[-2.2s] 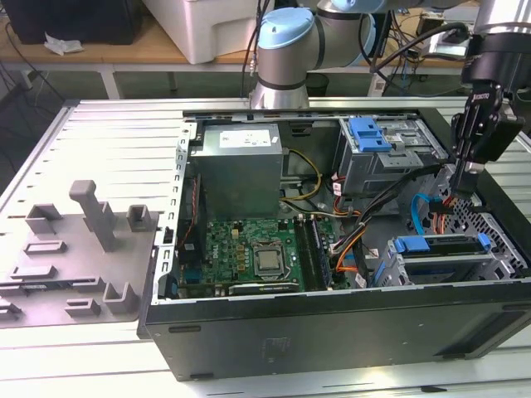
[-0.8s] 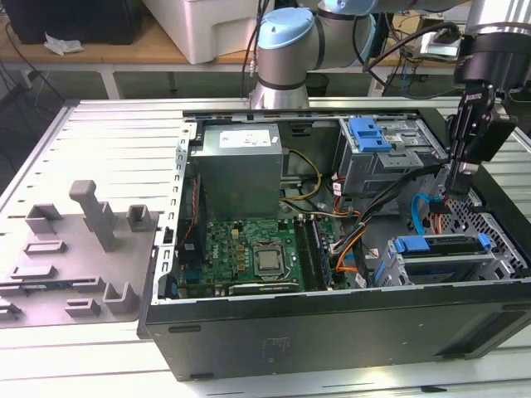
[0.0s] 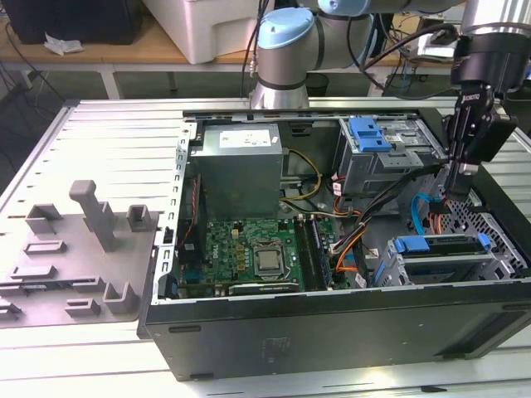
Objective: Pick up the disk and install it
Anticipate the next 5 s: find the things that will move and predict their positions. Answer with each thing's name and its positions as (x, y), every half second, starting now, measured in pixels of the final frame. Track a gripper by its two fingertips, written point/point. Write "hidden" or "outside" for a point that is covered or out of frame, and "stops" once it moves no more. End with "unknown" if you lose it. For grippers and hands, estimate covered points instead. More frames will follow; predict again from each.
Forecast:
gripper: (458, 190)/(460, 191) (452, 190)/(455, 191) (448, 188)/(451, 190) (448, 184)/(451, 186) (449, 182)/(452, 184) (450, 184)/(453, 186) (451, 187)/(454, 189) (452, 191)/(454, 193) (452, 194)/(455, 196) (453, 198)/(456, 200) (454, 202)/(457, 205)

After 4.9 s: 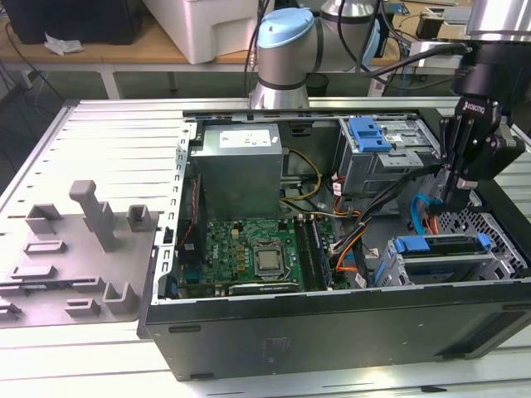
gripper: (454, 202)/(457, 204) (453, 205)/(456, 207) (452, 206)/(455, 209) (451, 208)/(454, 211) (451, 209)/(454, 212) (451, 211)/(454, 214) (451, 214)/(453, 217) (451, 214)/(453, 218) (454, 214)/(457, 217) stops

